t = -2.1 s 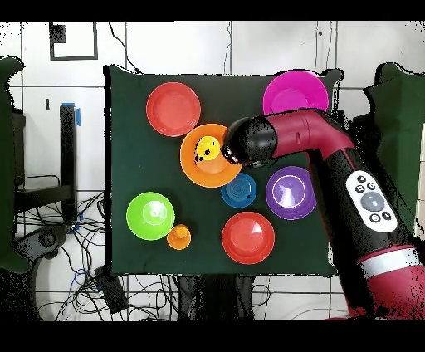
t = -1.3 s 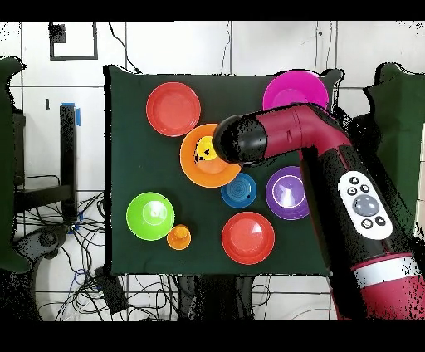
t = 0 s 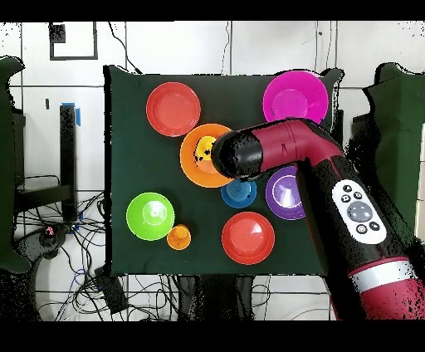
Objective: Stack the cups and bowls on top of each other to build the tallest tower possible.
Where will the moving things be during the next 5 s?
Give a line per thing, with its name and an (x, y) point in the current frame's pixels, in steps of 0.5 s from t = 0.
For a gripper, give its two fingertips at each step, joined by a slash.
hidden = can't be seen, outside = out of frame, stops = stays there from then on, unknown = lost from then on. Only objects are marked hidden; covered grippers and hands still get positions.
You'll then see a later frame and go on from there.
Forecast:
gripper: (239, 160)/(239, 160) (237, 165)/(237, 165) (237, 165)/(237, 165) (235, 164)/(235, 164) (233, 165)/(233, 165) (230, 167)/(230, 167) (228, 168)/(228, 168) (227, 166)/(227, 166) (225, 165)/(225, 165) (223, 165)/(223, 165) (224, 168)/(224, 168)

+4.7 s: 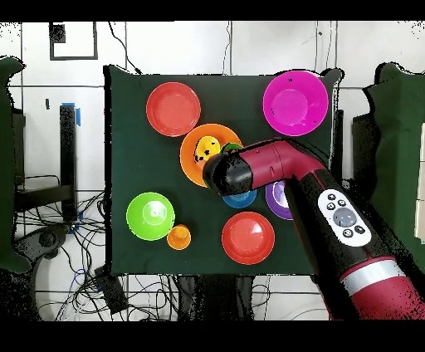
small green cup: (231, 155) (230, 162) (227, 164) (228, 163) (229, 162) (228, 161) (226, 161) (221, 165) stops
gripper: (224, 164)/(224, 164) (223, 171)/(223, 171) (219, 174)/(219, 174) (221, 172)/(221, 172) (221, 170)/(221, 170) (218, 167)/(218, 167) (217, 171)/(217, 171) (215, 176)/(215, 176) (213, 177)/(213, 177) (214, 177)/(214, 177) (213, 183)/(221, 174)

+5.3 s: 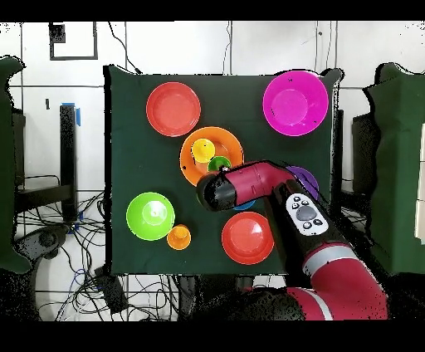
gripper: (213, 182)/(222, 174) (213, 182)/(222, 173) (213, 181)/(222, 173) (210, 180)/(219, 173) (208, 181)/(218, 174) (208, 185)/(218, 177) (207, 187)/(217, 179) (204, 187)/(213, 179) (203, 193)/(213, 185) (205, 208)/(215, 199) (205, 226)/(215, 218)

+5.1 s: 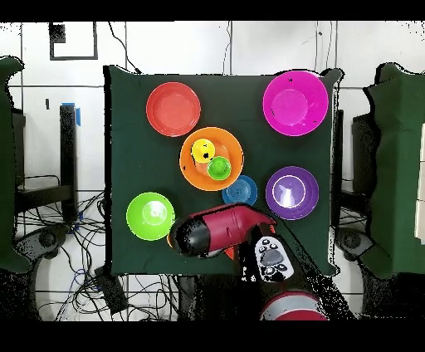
gripper: (204, 235)/(214, 227) (199, 248)/(210, 241) (190, 255)/(201, 248) (181, 257)/(192, 251) (179, 251)/(191, 247) (184, 259)/(196, 256) (184, 267)/(196, 263) stops

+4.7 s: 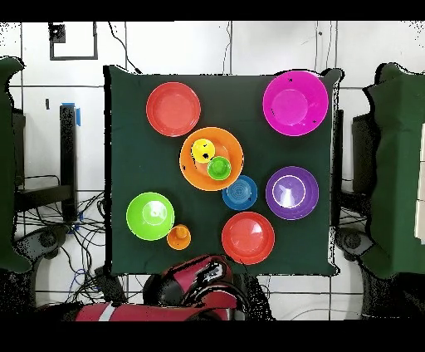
gripper: (184, 269)/(195, 265) (182, 268)/(193, 264) (177, 266)/(188, 262) (174, 266)/(185, 261) (174, 268)/(185, 264) (173, 267)/(184, 263) (173, 262)/(184, 258) (174, 262)/(185, 258) (175, 265)/(186, 261) (177, 269)/(188, 265) (173, 266)/(185, 262)

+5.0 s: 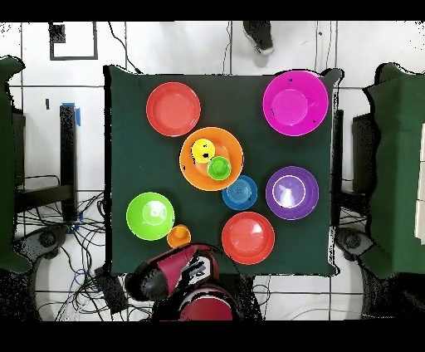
gripper: (172, 265)/(184, 260) (170, 257)/(181, 252) (168, 252)/(180, 247) (168, 253)/(179, 248) (173, 262)/(185, 258) (175, 261)/(186, 256) (173, 255)/(185, 251) (168, 249)/(180, 245) (163, 242)/(175, 237) (157, 231)/(168, 226) (157, 228)/(169, 224)

